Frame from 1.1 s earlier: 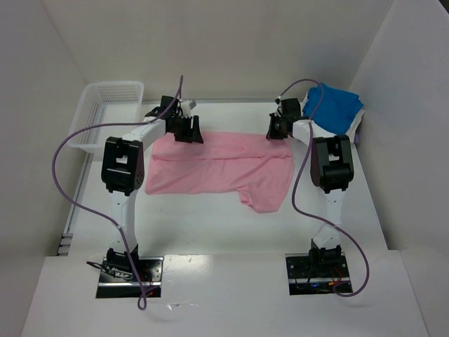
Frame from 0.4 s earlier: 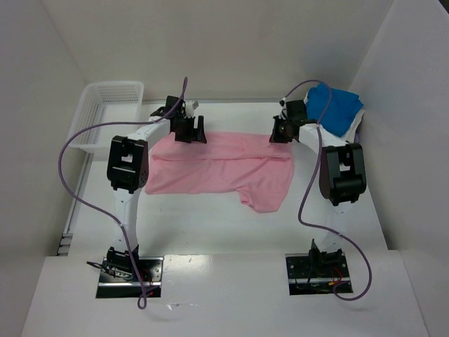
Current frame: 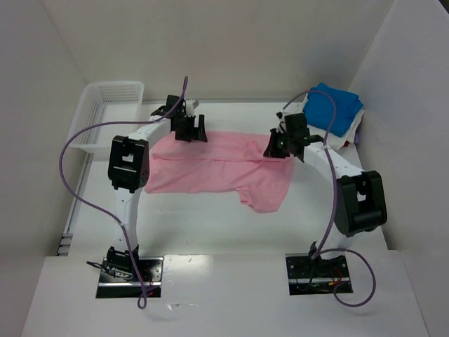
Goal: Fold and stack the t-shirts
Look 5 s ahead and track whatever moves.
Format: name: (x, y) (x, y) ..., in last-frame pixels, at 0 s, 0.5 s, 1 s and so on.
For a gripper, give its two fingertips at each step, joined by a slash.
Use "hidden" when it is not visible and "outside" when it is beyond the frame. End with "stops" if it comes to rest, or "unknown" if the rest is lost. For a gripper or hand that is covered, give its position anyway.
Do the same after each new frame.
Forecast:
left gripper: (207, 142)/(190, 141) (207, 142)/(190, 141) (207, 142)/(190, 141) (208, 142)/(190, 141) (205, 143)/(187, 142) (190, 144)/(169, 144) (174, 155)/(151, 159) (162, 172)/(139, 181) (158, 173)/(136, 183) (162, 172)/(140, 181) (162, 172)/(141, 181)
right gripper: (264, 155)/(267, 157) (258, 165)/(271, 168) (255, 146)/(258, 147) (242, 164)/(244, 165) (246, 172)/(252, 173) (249, 178)/(269, 181) (254, 184)/(278, 192) (258, 192)/(282, 203) (263, 200)/(284, 210) (268, 201)/(281, 208) (274, 203)/(276, 205)

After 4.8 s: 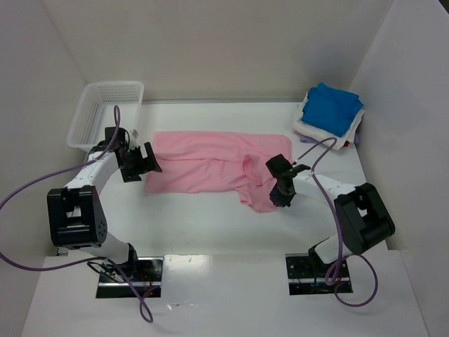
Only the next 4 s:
pink t-shirt: (222, 166) (222, 167) (223, 167) (225, 167) (227, 167) (228, 168) (227, 165) (225, 158) (227, 153)
left gripper: (162, 171)/(141, 180) (161, 173)/(142, 182) (160, 180)/(144, 187) (160, 186)/(148, 191) (161, 191)/(153, 194) (162, 195)/(158, 196) (159, 187)/(157, 187) (154, 166)/(152, 166) (158, 152)/(156, 152)
right gripper: (274, 204)/(276, 206) (274, 200)/(276, 202) (278, 196)/(281, 198) (283, 192)/(285, 195) (285, 191)/(287, 194) (287, 189)/(289, 192) (289, 175)/(291, 178) (294, 157)/(296, 160) (293, 144)/(294, 147)

